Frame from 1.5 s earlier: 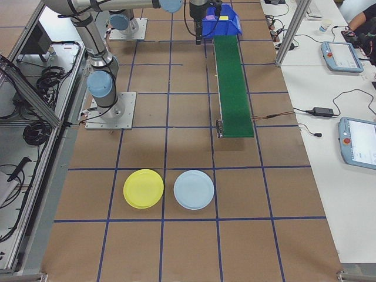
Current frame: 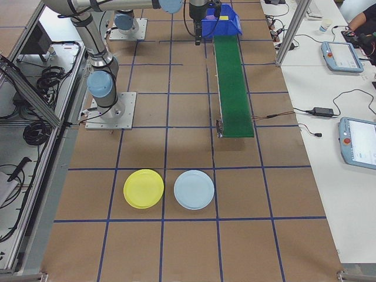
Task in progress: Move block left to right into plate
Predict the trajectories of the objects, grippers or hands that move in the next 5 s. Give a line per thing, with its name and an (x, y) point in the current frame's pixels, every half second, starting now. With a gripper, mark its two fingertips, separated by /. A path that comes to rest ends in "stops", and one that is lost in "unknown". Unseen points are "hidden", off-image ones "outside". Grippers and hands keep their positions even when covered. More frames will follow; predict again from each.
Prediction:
purple block: hidden hidden hidden hidden hidden hidden hidden hidden (228, 31) (228, 34) (227, 39)
right gripper: outside outside outside (211, 21)/(211, 16) (211, 18)/(211, 14) outside outside outside (228, 32)/(228, 27) (228, 27)/(228, 22) (228, 22)/(228, 17)

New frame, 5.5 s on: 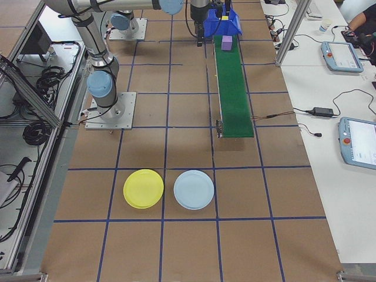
purple block: (227, 43) (227, 46) (228, 50) (228, 53) (229, 56) (230, 59) (230, 64) (230, 69) hidden hidden hidden
yellow block: (223, 20) (223, 20) hidden hidden hidden hidden hidden hidden (224, 32) (224, 36) (225, 39)
left gripper: (200, 46)/(200, 42) (203, 40)/(203, 35) (206, 50)/(206, 45) (210, 62)/(210, 57) (214, 70)/(214, 65) (222, 73)/(221, 67) (227, 78)/(226, 73) (230, 85)/(230, 79) (226, 95)/(226, 90) (226, 100)/(226, 94) (236, 103)/(236, 96)
right gripper: (227, 16)/(227, 12) (226, 17)/(226, 13) (226, 19)/(226, 15) (225, 20)/(225, 16) (224, 21)/(224, 16) outside outside (223, 18)/(223, 14) (225, 34)/(225, 29) (225, 39)/(225, 33) (225, 32)/(225, 27)

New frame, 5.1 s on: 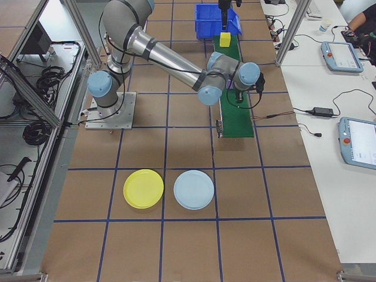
purple block: hidden (231, 88) (232, 90) (233, 94) (233, 100) (224, 127) (215, 153) (203, 173) (189, 188) stops
yellow block: (225, 39) (226, 43) (226, 46) (227, 49) (227, 52) (228, 56) (228, 60) (228, 64) (229, 67) hidden hidden
left gripper: (239, 103)/(239, 97) (235, 97)/(234, 90) (235, 99)/(234, 91) (235, 102)/(235, 94) (235, 107)/(234, 99) (226, 134)/(225, 125) (218, 160)/(216, 152) (206, 181)/(204, 171) (191, 197)/(190, 186) (206, 171)/(205, 161) (223, 142)/(221, 134)

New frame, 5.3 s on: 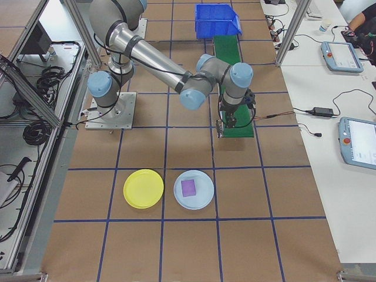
yellow block: hidden hidden hidden (232, 92) (234, 102) (236, 112) (213, 132) (181, 154) (149, 176) (139, 183) (139, 183)
left gripper: (231, 127)/(230, 120) (231, 115)/(231, 108) (232, 102)/(232, 95) (232, 95)/(233, 88) (234, 106)/(234, 99) (236, 117)/(236, 109) (212, 137)/(213, 128) (180, 160)/(181, 151) (147, 183)/(150, 173) (144, 192)/(146, 182) (155, 194)/(155, 185)

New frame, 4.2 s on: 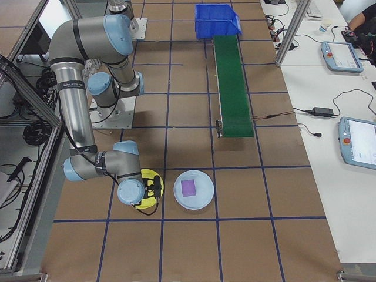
left gripper: (137, 190)/(140, 180) (148, 192)/(149, 183) (159, 194)/(158, 186) (176, 173)/(176, 166) (199, 130)/(202, 125) (212, 90)/(216, 86) (217, 51)/(220, 48) (212, 42)/(214, 38) (207, 36)/(207, 32) (203, 37)/(203, 32) (199, 40)/(199, 36)

